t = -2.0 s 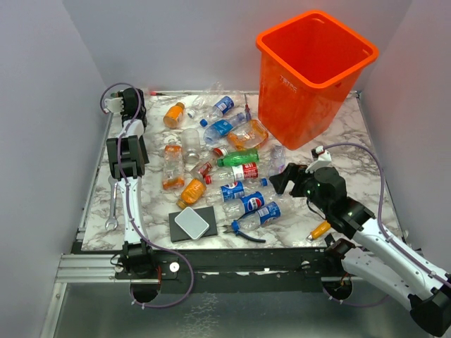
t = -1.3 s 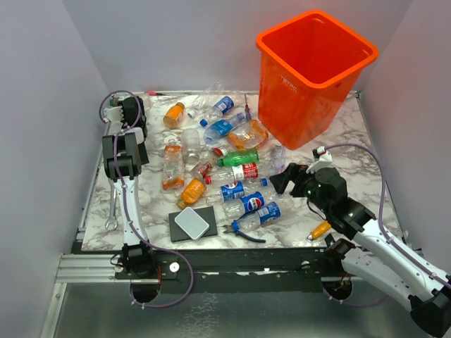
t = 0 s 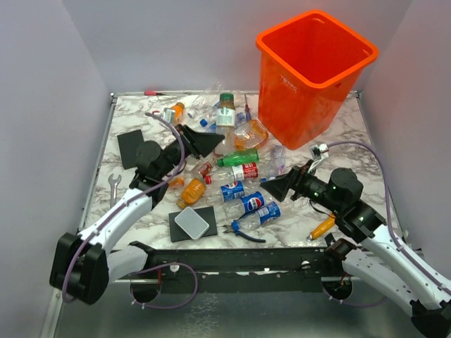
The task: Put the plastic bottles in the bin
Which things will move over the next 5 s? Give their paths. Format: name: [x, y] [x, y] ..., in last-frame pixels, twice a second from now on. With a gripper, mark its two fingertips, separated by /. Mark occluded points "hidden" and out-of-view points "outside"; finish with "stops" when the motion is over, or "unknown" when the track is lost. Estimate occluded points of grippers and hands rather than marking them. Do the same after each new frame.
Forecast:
green-capped coffee bottle: [225, 124] [232, 139] [239, 154] [251, 167] [263, 175] [262, 163] [259, 159] [246, 160] [247, 162] [251, 159] [275, 142]
robot's left gripper: [217, 132]/[222, 133] [229, 160]/[233, 164] [232, 169]/[236, 173] [234, 162]/[243, 172] [244, 154]/[252, 166] [251, 176]/[255, 194] [260, 177]/[262, 185] [248, 173]/[252, 183] [247, 174]/[253, 184] [245, 174]/[253, 187] [225, 157]/[243, 173]
robot's right gripper: [262, 183]/[275, 177] [251, 168]/[259, 167] [236, 158]/[243, 158] [247, 168]/[252, 162] [257, 177]/[263, 169] [253, 164]/[257, 158] [247, 166]/[255, 157] [264, 140]/[280, 129] [243, 139]/[258, 133] [245, 141]/[253, 139] [284, 114]/[293, 111]

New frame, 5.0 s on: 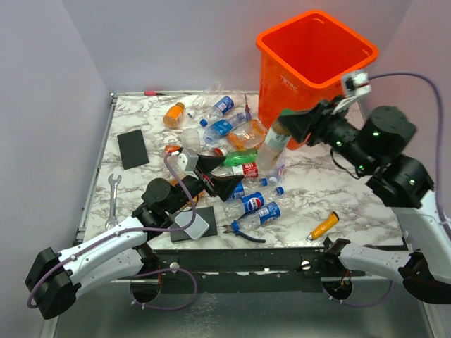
green-capped coffee bottle: [275, 142] [347, 65] [341, 38] hidden hidden hidden hidden hidden hidden hidden hidden
blue-label water bottle: [262, 215] [262, 215] [262, 215] [262, 215] [262, 215] [262, 215] [262, 215] [263, 215] [265, 209] [266, 186] [247, 188]
robot's left gripper: [226, 157]/[243, 174] [185, 147]/[210, 149] [180, 148]/[205, 148] [180, 148]/[205, 148] [196, 148]/[222, 152] [214, 166]/[237, 174] [246, 211]/[260, 232] [250, 214]/[258, 230] [252, 218]/[254, 222] [241, 191]/[242, 194] [232, 176]/[231, 178]
robot's right gripper: [282, 115]/[291, 113] [360, 41]/[375, 45] [355, 5]/[367, 12] [319, 16]/[348, 29] [300, 113]/[318, 112] [281, 177]/[298, 182] [281, 182]/[298, 189] [286, 181]/[302, 188] [289, 178]/[305, 185] [294, 155]/[313, 155] [272, 180]/[282, 176]

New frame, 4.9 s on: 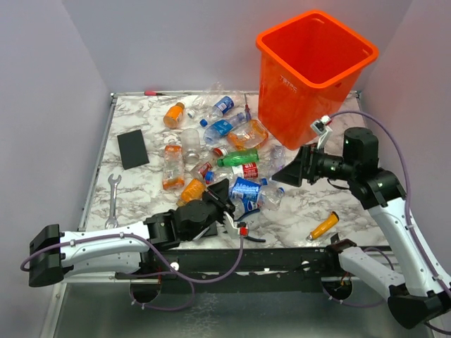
blue-label water bottle: [247, 189] [251, 183] [260, 169] [274, 153] [279, 146] [274, 146] [267, 147] [260, 147] [250, 153] [240, 160] [234, 163]
robot's left gripper: [228, 181]/[228, 183] [241, 168]/[240, 170] [240, 163]/[236, 174] [217, 150]/[240, 174] [255, 138]/[269, 150] [274, 145]/[280, 153] [277, 149]/[284, 158] [266, 147]/[272, 153] [241, 155]/[248, 165] [235, 161]/[242, 170] [235, 162]/[243, 172]
robot's right gripper: [273, 176]/[284, 172] [265, 191]/[274, 186] [257, 196]/[264, 192] [278, 168]/[287, 162] [272, 166]/[281, 160] [266, 168]/[273, 162] [261, 171]/[268, 165] [265, 174]/[278, 162] [279, 134]/[294, 121] [232, 141]/[248, 129] [224, 144]/[233, 139]

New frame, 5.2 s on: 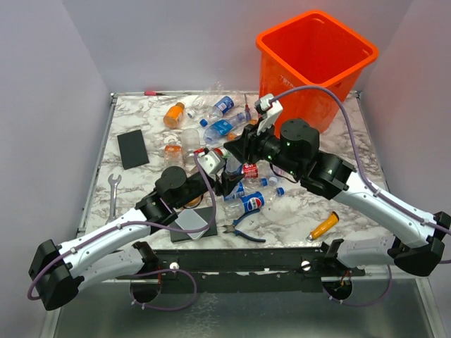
blue-label water bottle: [235, 162] [288, 106] [345, 35] [322, 40] hidden hidden hidden hidden hidden hidden hidden
Pepsi bottle: [252, 203] [252, 203] [252, 203] [252, 203] [252, 203] [252, 203] [252, 203] [252, 203] [252, 203] [254, 200] [262, 186]
robot's left gripper: [234, 161]/[245, 174] [220, 152]/[242, 172] [209, 148]/[233, 164] [206, 149]/[232, 163] [206, 149]/[231, 163] [204, 150]/[230, 162] [216, 159]/[239, 175] [230, 171]/[249, 191] stops
robot's right gripper: [228, 142]/[234, 138] [295, 74]/[307, 73] outside [319, 17]/[332, 22] [304, 22]/[332, 31] [289, 116]/[307, 115] [280, 183]/[295, 193] [278, 194]/[287, 208] [267, 186]/[275, 200] [270, 189]/[275, 198] [281, 173]/[288, 178]

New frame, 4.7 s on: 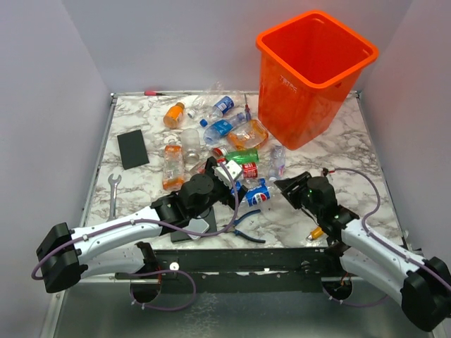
Pepsi bottle: [256, 196] [266, 177] [263, 181] [260, 182] [256, 177] [249, 176] [246, 175] [254, 164] [298, 102] [336, 37] [321, 38]
robot's left gripper: [227, 169]/[248, 188] [245, 182]/[257, 208] [250, 191]/[260, 215] [254, 194]/[263, 214] [253, 193]/[260, 205] [250, 188]/[256, 201] [249, 186]/[256, 199] [245, 181]/[257, 204] [229, 165]/[247, 186] [217, 160]/[239, 177] [214, 159]/[236, 176]
robot's right gripper: [277, 183]/[282, 191] [282, 159]/[292, 162] [273, 167]/[282, 165] [270, 164]/[278, 160] [274, 161]/[288, 154] [262, 136]/[270, 133] [243, 139]/[251, 135] [247, 138]/[252, 136] [357, 58]/[366, 58] outside outside/[346, 3]

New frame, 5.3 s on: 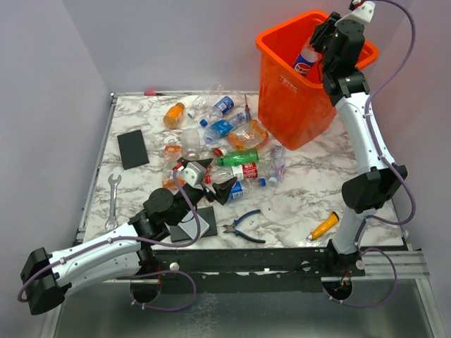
Pepsi bottle: [309, 56] [309, 76] hidden hidden hidden hidden hidden hidden hidden hidden hidden
Pepsi bottle: [234, 191] [234, 191] [234, 191] [234, 191] [234, 191] [233, 193] [233, 195] [234, 195] [239, 200] [244, 203] [246, 204]
robot's left gripper: [214, 159]/[237, 177] [215, 160]/[237, 177] [215, 160]/[237, 178] [209, 159]/[233, 175] [217, 160]/[241, 174] [227, 179]/[245, 195] [222, 187]/[238, 204] [222, 187]/[235, 200] [232, 186]/[241, 195] [234, 186]/[249, 202] [232, 197]/[246, 214]
robot's right gripper: [317, 27]/[325, 30] [302, 31]/[322, 39] [312, 11]/[333, 17] [263, 120]/[281, 116] [273, 176]/[292, 179] [271, 186]/[289, 191] [272, 184]/[290, 190] [273, 185]/[290, 191] [275, 175]/[292, 180] stops

